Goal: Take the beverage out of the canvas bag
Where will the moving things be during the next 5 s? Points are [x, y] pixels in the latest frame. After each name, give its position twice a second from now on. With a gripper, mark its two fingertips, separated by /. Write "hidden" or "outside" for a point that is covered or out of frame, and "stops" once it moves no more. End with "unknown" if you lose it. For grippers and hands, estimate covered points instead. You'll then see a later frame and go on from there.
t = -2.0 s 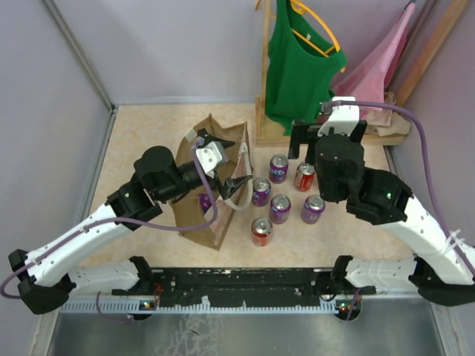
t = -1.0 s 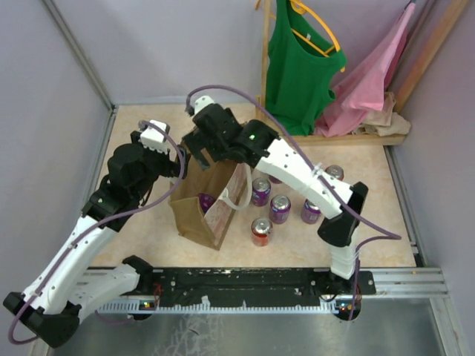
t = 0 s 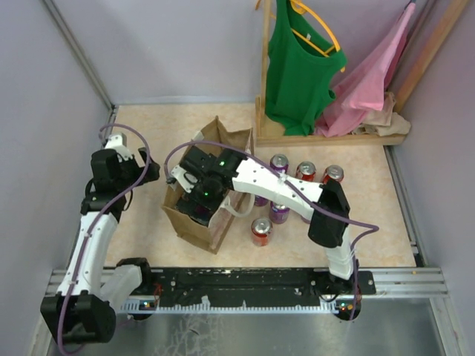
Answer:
tan canvas bag: [209, 185] [205, 189] [200, 191] stops
robot's left gripper: [134, 171]/[158, 165] [130, 174]/[154, 167] [123, 149]/[148, 143] [122, 149]/[147, 143] [122, 149]/[148, 143] [122, 148]/[148, 142] [124, 150]/[150, 145] [135, 176]/[158, 169] [139, 184]/[161, 177] stops
robot's right gripper: [200, 228]/[212, 204] [201, 239]/[212, 218] [208, 247]/[219, 226] [214, 237]/[221, 224] [225, 216]/[225, 216] [214, 171]/[214, 171] [204, 185]/[223, 165] [202, 232]/[215, 210] [199, 242]/[210, 222] [209, 240]/[216, 228] [219, 221]/[219, 221]

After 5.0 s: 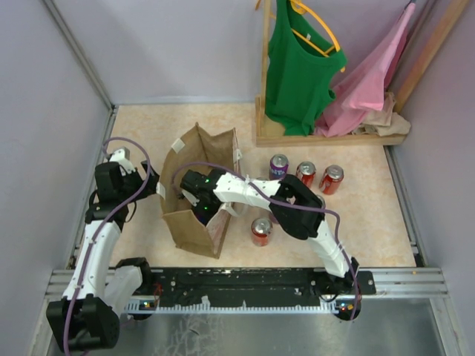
robot's left gripper: [141, 186]/[163, 179] [139, 174]/[162, 168] [128, 155]/[153, 152] [106, 139]/[135, 136] [77, 189]/[107, 176] [67, 212]/[89, 190] [55, 227]/[72, 200] [54, 229]/[73, 204] [70, 168]/[101, 158] [100, 155]/[132, 154] [118, 153]/[146, 154]
robot's right gripper: [218, 223]/[218, 223] [211, 172]/[211, 172] [208, 163]/[229, 139] [285, 86]/[328, 74] [328, 63]/[376, 59] [306, 11]/[339, 10] outside/[368, 0] outside [314, 14]/[349, 8] [242, 64]/[280, 49] [197, 141]/[225, 121]

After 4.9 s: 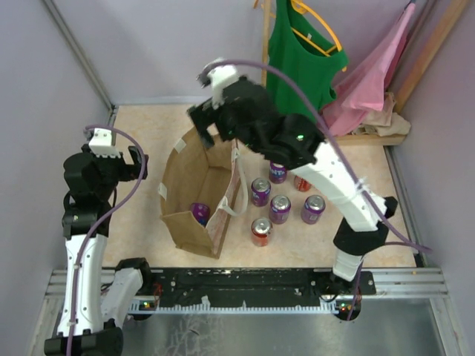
tan canvas bag: [200, 190] [200, 190] [200, 190] [200, 190] [200, 190] [200, 190] [201, 186] [204, 180] [204, 179] [203, 180] [202, 185]
purple soda can: [200, 214] [200, 214] [200, 214] [200, 214] [200, 214] hidden hidden [203, 202] [202, 203] [201, 204] hidden
robot's left gripper: [117, 154]/[146, 155] [118, 152]/[147, 154] [117, 157]/[146, 158] [122, 161]/[150, 163] [125, 160]/[152, 161] [124, 159]/[151, 160] [122, 156]/[149, 157] stops
robot's right gripper: [201, 124]/[232, 104] [188, 192]/[212, 173] [187, 222]/[211, 209] [180, 220]/[204, 214] [192, 236]/[214, 225] [210, 246]/[223, 236] [214, 204]/[215, 203] [206, 182]/[224, 170] [206, 208]/[222, 189] [205, 224]/[214, 202] [213, 229]/[210, 204]

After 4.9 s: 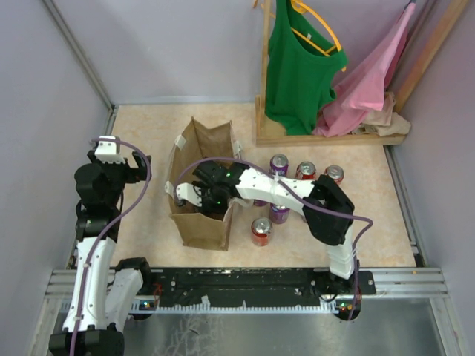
tan canvas bag: [202, 184] [201, 189] [185, 191] [184, 191] stops
robot's left gripper: [121, 155]/[149, 156] [122, 154]/[149, 154] [122, 143]/[151, 147] [123, 131]/[151, 142] [143, 146]/[164, 158] [170, 164]/[187, 176] [172, 182]/[190, 192] [180, 193]/[197, 201] [178, 204]/[200, 207] [172, 212]/[196, 211] [172, 211]/[196, 210]
robot's right gripper: [212, 228]/[210, 204] [210, 225]/[202, 200] [195, 211]/[193, 184] [199, 174]/[208, 147] [205, 123]/[230, 97] [215, 108]/[246, 88] [227, 104]/[259, 88] [231, 101]/[264, 86] [244, 93]/[277, 80] [222, 114]/[249, 100] [197, 146]/[220, 131]

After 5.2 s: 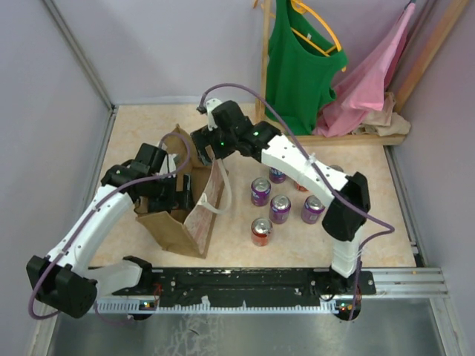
tan canvas bag: [181, 192] [182, 188] [186, 180] [187, 176] [186, 176] [188, 175] [191, 172] [193, 168] [192, 165] stops
purple soda can: hidden hidden hidden hidden hidden hidden [213, 156] [212, 145] [210, 133] [207, 127] [205, 125]
robot's left gripper: [172, 211]/[196, 210] [174, 220]/[197, 218] [183, 216]/[205, 214] [182, 212]/[205, 211] [186, 222]/[206, 220] [192, 224]/[208, 222] [202, 172]/[217, 175] [200, 158]/[216, 162] [196, 137]/[212, 143] [187, 128]/[205, 135] [187, 127]/[204, 138]
robot's right gripper: [199, 158]/[221, 146] [217, 158]/[219, 158] [224, 142]/[225, 141] [223, 141]/[224, 141] [223, 141]/[224, 140] [225, 141]/[226, 140] [229, 137]/[230, 137] [230, 136]/[231, 135] [230, 135]/[232, 134] [223, 126]/[248, 116] [259, 88]/[292, 84]

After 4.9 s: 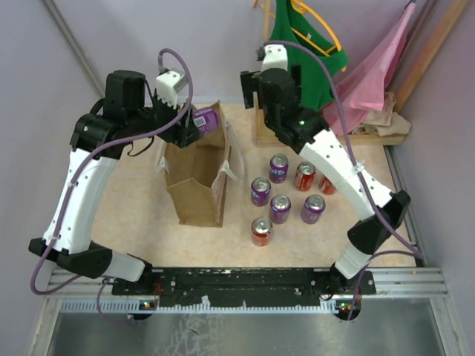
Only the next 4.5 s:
purple soda can: [203, 121] [230, 155] [235, 182] [232, 201] [229, 210] [232, 213] stops
robot's left gripper: [186, 124]/[203, 134] [211, 151]/[226, 165] [222, 177]/[237, 194] [222, 194]/[235, 211] [220, 204]/[232, 221] [222, 208]/[232, 224] [221, 203]/[235, 225] [243, 157]/[261, 180] [134, 115]/[165, 118] [98, 151]/[125, 144]
robot's right gripper: [253, 89]/[285, 84] [295, 94]/[331, 97] [323, 97]/[361, 106] [320, 101]/[359, 109] [320, 103]/[359, 110] [317, 106]/[355, 112] [316, 107]/[354, 113] [318, 105]/[356, 111] [377, 105]/[413, 120] [392, 126]/[425, 144]

